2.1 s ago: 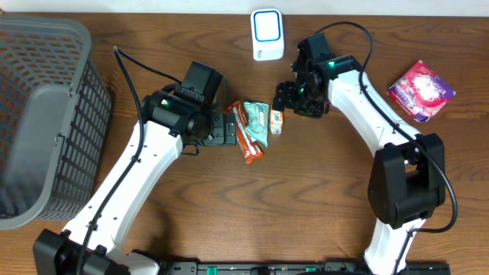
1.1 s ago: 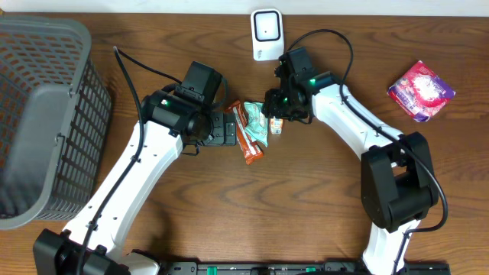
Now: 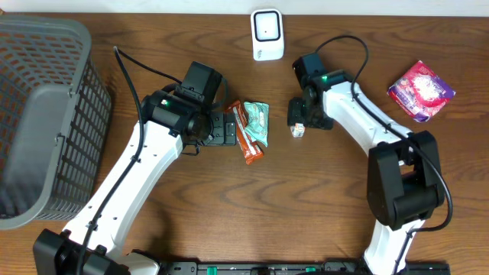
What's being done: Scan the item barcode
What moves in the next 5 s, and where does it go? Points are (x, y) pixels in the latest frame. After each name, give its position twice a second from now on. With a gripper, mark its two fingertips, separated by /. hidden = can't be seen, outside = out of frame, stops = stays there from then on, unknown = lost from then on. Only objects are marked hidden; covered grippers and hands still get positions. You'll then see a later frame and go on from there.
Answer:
right gripper: (295, 106)/(294, 125) (295, 103)/(294, 121) (293, 100)/(292, 119) (294, 98)/(293, 117) (298, 96)/(297, 116) (300, 95)/(299, 115) (298, 97)/(297, 117) (297, 98)/(296, 118) (295, 100)/(295, 119) (293, 101)/(292, 120) (289, 103)/(288, 122)

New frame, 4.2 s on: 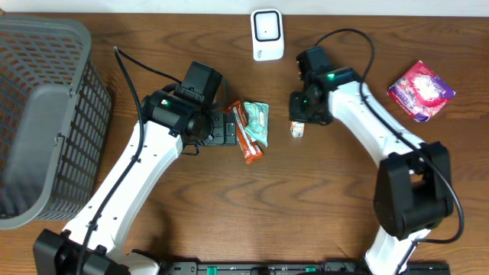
small orange box: (297, 121) (296, 122) (296, 122) (295, 122) (294, 122) (291, 122) (280, 124) (282, 125) (283, 126) (288, 126) (296, 126)
right gripper: (295, 100)/(294, 119) (291, 102)/(290, 121) (287, 103)/(287, 123) (286, 105)/(285, 124) (293, 105)/(291, 124) (298, 104)/(296, 123) (294, 103)/(292, 122) (292, 104)/(290, 123) (291, 104)/(289, 123) (292, 106)/(290, 125) (296, 109)/(293, 129)

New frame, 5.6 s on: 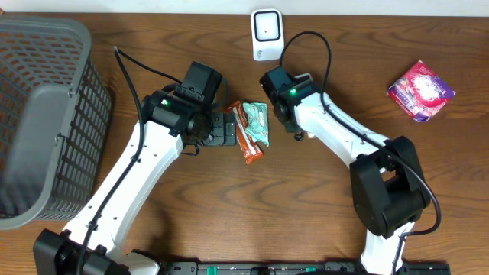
small orange box: (305, 125) hidden hidden hidden hidden hidden (396, 81) (411, 94) (423, 101) stops
pink and purple pack: (421, 91) (421, 91) (421, 91) (421, 91) (422, 92) (423, 93) (424, 94) (445, 104) (456, 110) stops
right gripper: (300, 113)/(296, 134) (294, 88)/(290, 107) (284, 42)/(278, 55) (267, 21)/(260, 32) (299, 29)/(292, 41) (342, 45)/(337, 58) (386, 61)/(381, 75) (409, 74)/(405, 88) (413, 54)/(408, 71) (379, 33)/(372, 54) (317, 71)/(312, 91)

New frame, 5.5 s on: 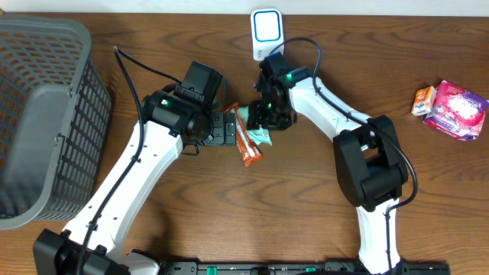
small orange box: (423, 101) (423, 101) (423, 101) (423, 101) (423, 101) (423, 101) (423, 101) (423, 101) (423, 102) (431, 111) (436, 114)
mint green packet: (255, 125) (269, 116) (281, 110) (285, 112) (288, 96) (279, 50) (282, 9) (347, 26) (408, 88) (421, 103) (419, 106)
pink and purple pack: (456, 110) (456, 110) (456, 110) (456, 110) (456, 110) (456, 110) (456, 110) (456, 110) (457, 110) (464, 114) (468, 116)
right gripper: (254, 109)/(251, 128) (269, 109)/(270, 121) (281, 109)/(287, 115) (284, 112)/(290, 117) (289, 90)/(290, 97) (282, 47)/(281, 54) (285, 11)/(284, 18) (346, 28)/(345, 35) (405, 79)/(403, 84) (417, 93)/(415, 99) (430, 67)/(423, 82)

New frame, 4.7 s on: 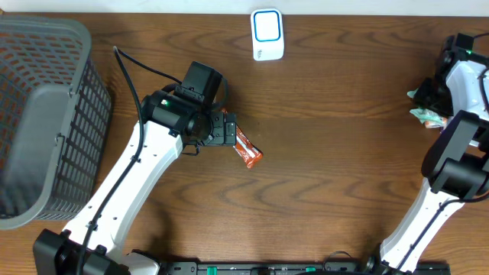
mint green packet: (425, 108) (415, 105) stops
red-orange snack bar: (239, 138) (239, 138) (239, 138) (239, 138) (239, 138) (239, 138) (238, 139) (237, 140) (247, 139) (281, 137) (283, 138)
right gripper: (421, 99)/(419, 105) (436, 46)/(426, 66) (375, 43)/(362, 62) (311, 61)/(302, 82) (261, 84)/(255, 103) (241, 102)/(238, 121) (239, 114)/(238, 134) (239, 125)/(239, 142) (247, 131)/(247, 139) (280, 125)/(280, 134) (278, 112)/(276, 130)

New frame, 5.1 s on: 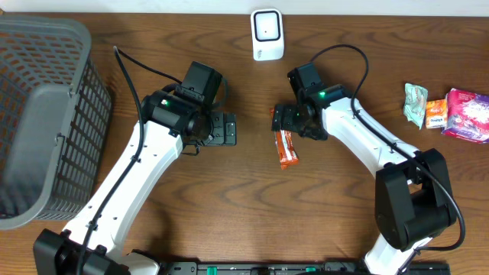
red-orange snack bar: (283, 138) (283, 138) (283, 137) (300, 140) (324, 142) (314, 143) (310, 144) stops
right gripper: (277, 109)/(276, 129) (275, 113)/(274, 131) (278, 125)/(278, 139) (294, 134)/(297, 141) (316, 136)/(319, 144) (300, 111)/(299, 127) (313, 87)/(310, 107) (301, 102)/(299, 123) (282, 126)/(282, 145) (285, 137)/(285, 155) (289, 141)/(287, 158)

